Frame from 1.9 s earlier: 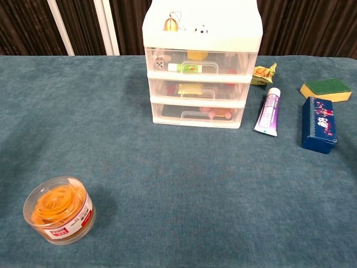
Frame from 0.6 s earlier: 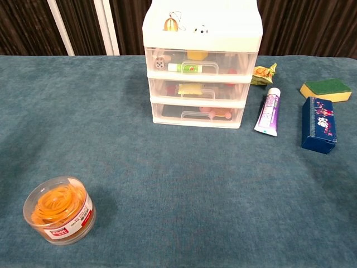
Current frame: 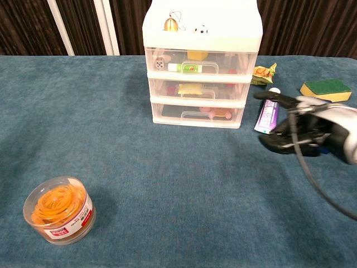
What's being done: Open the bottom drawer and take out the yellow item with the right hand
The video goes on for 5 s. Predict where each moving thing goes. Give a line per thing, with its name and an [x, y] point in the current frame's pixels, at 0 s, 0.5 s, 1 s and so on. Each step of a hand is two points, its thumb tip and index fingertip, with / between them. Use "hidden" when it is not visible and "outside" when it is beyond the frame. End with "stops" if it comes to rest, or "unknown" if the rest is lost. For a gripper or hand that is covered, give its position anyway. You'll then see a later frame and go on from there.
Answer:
right robot hand: [254, 95]/[261, 137] [217, 95]/[221, 125] [195, 96]/[194, 124] [194, 94]/[190, 120] [191, 95]/[187, 120] [187, 97]/[184, 121] [183, 98]/[180, 122] [182, 97]/[178, 120] [180, 97]/[177, 120] [179, 98]/[175, 121] [177, 100]/[174, 123]

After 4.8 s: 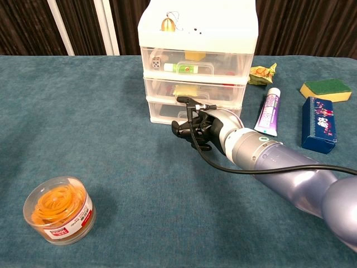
clear plastic drawer: [195, 85] [194, 87] [193, 90] [190, 95] [189, 97] [189, 97] [189, 97] [189, 97] [189, 97] [189, 98] [188, 102]
small yellow packet: [185, 90] [184, 94] [183, 98] [178, 104] [178, 105] [178, 105] [178, 105] [178, 105] [178, 105] [178, 106] [177, 112]
right robot hand: [177, 99]/[174, 122] [176, 102]/[174, 125] [173, 107]/[173, 131] [167, 114]/[168, 139] [168, 115]/[171, 141] [172, 117]/[177, 144] [181, 93]/[190, 126] [190, 89]/[201, 117] [181, 94]/[193, 119] [172, 98]/[184, 119] [170, 107]/[182, 122]

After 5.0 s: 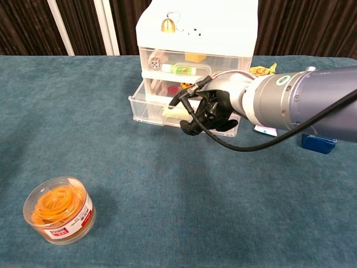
clear plastic drawer: [188, 102] [187, 105] [187, 107] [188, 109] [188, 111] stops
small yellow packet: [177, 112] [176, 116] [176, 118] [176, 119] [177, 120] stops
right robot hand: [170, 107]/[182, 122] [169, 111]/[183, 125] [170, 114]/[184, 129] [171, 117]/[185, 132] [171, 120]/[186, 134] [172, 111]/[184, 132] [178, 85]/[188, 109] [181, 82]/[192, 108] [172, 94]/[182, 118] [173, 100]/[184, 120] [175, 108]/[184, 121]

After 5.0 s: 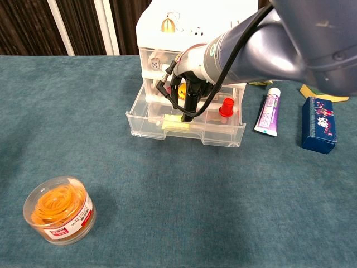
clear plastic drawer: [188, 112] [188, 111] [188, 111] [189, 111] [189, 112] [189, 111] [190, 110] [190, 108] [191, 106] [189, 113] [189, 113]
small yellow packet: [177, 122] [177, 121] [177, 121] [178, 122] [178, 123] [178, 122] [176, 119] [175, 107] [180, 86] [218, 55] [284, 89]
right robot hand: [175, 108]/[184, 121] [174, 107]/[182, 121] [172, 112]/[180, 122] [171, 114]/[178, 123] [171, 115]/[179, 124] [171, 112]/[177, 124] [170, 109]/[175, 122] [171, 96]/[174, 111] [177, 72]/[178, 88] [218, 37]/[220, 57] [278, 70]/[284, 91]

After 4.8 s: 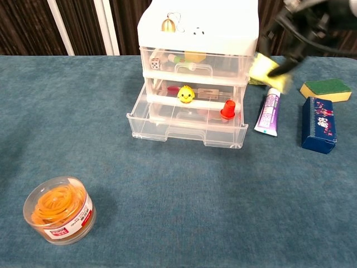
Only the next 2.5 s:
small yellow packet: [270, 73] [306, 113] [316, 143] [305, 159] [302, 164] [302, 164]
right robot hand: [263, 54]/[269, 75] [301, 95]/[306, 114] [311, 128]/[315, 145] [299, 140]/[312, 162] [299, 127]/[321, 155] outside

